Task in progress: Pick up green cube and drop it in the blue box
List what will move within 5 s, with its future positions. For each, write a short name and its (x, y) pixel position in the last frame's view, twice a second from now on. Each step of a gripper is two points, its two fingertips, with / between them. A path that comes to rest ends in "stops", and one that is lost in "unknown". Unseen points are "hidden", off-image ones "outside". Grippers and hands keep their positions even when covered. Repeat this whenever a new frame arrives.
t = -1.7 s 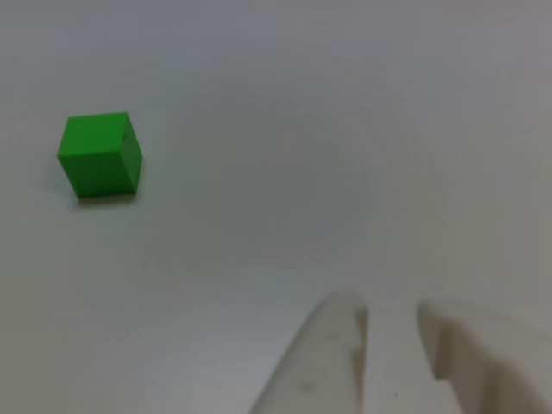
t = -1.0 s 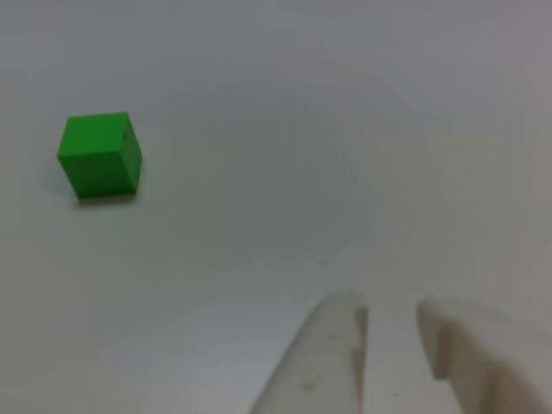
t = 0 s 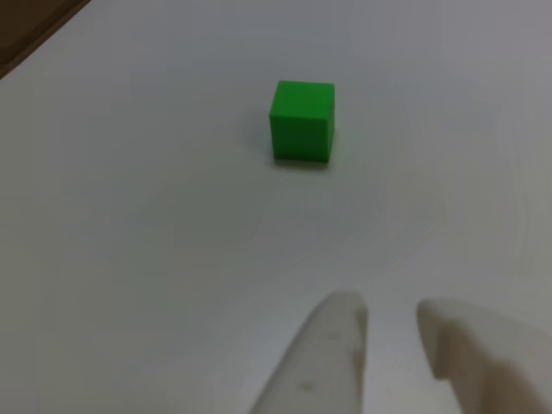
green cube: (303, 122) (318, 114) (333, 106) (362, 200) (399, 235) (391, 183) (385, 162) (378, 141) stops
white gripper: (354, 298)/(425, 306) (354, 298)/(425, 306) (354, 298)/(425, 306) (354, 298)/(425, 306) (354, 298)/(425, 305) (354, 298)/(431, 305) (354, 298)/(461, 301) (354, 298)/(490, 298) (354, 298)/(509, 297) stops

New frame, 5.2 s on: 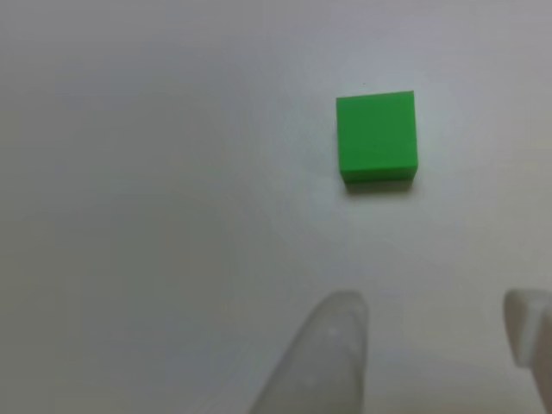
green cube: (377, 138) (397, 183) (418, 216) (440, 250) (461, 284) (467, 301) (473, 318) (475, 332) (461, 334) (455, 335) (455, 335)
white gripper: (354, 298)/(512, 297) (354, 298)/(512, 297) (354, 298)/(526, 297) (354, 298)/(539, 297) (354, 298)/(550, 298) (354, 298)/(550, 298) (354, 298)/(550, 298) (354, 298)/(550, 298) (353, 298)/(537, 298) (353, 298)/(532, 298) (353, 298)/(532, 298)

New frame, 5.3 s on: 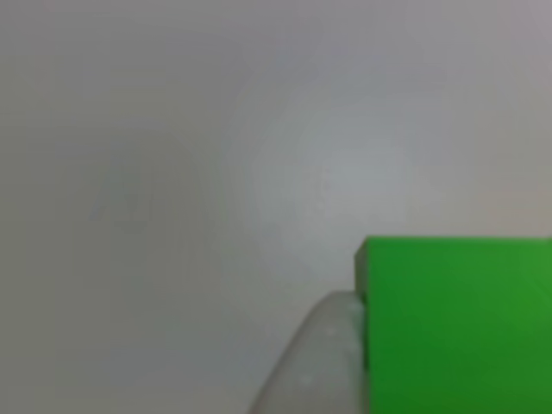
green cube: (455, 335) (455, 335) (455, 335) (455, 335) (455, 335) (455, 335) (455, 335) (455, 335) (457, 335) (381, 341) (327, 361)
white gripper: (353, 298)/(532, 298) (353, 298)/(532, 298) (353, 298)/(532, 298) (353, 298)/(532, 298) (353, 298)/(532, 298) (353, 298)/(532, 298) (353, 298)/(532, 298) (353, 298)/(532, 298) (354, 298)/(534, 298) (354, 298)/(545, 298) (354, 298)/(550, 298)

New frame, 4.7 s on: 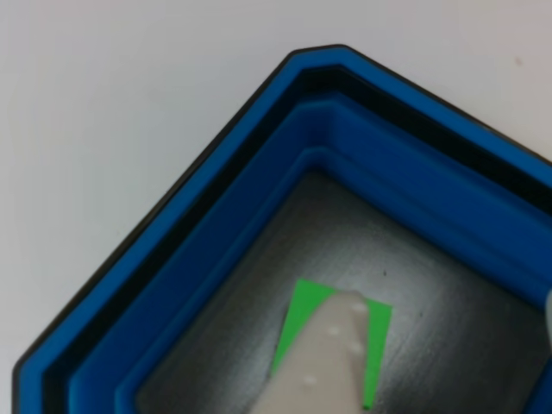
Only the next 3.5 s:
green cube: (329, 345) (325, 372) (442, 296) hidden hidden hidden hidden hidden
white gripper: (354, 298)/(550, 298) (354, 298)/(550, 298) (354, 298)/(550, 298) (354, 298)/(528, 299) (354, 298)/(488, 301) (354, 298)/(444, 304) (354, 298)/(422, 306) (354, 298)/(422, 306)

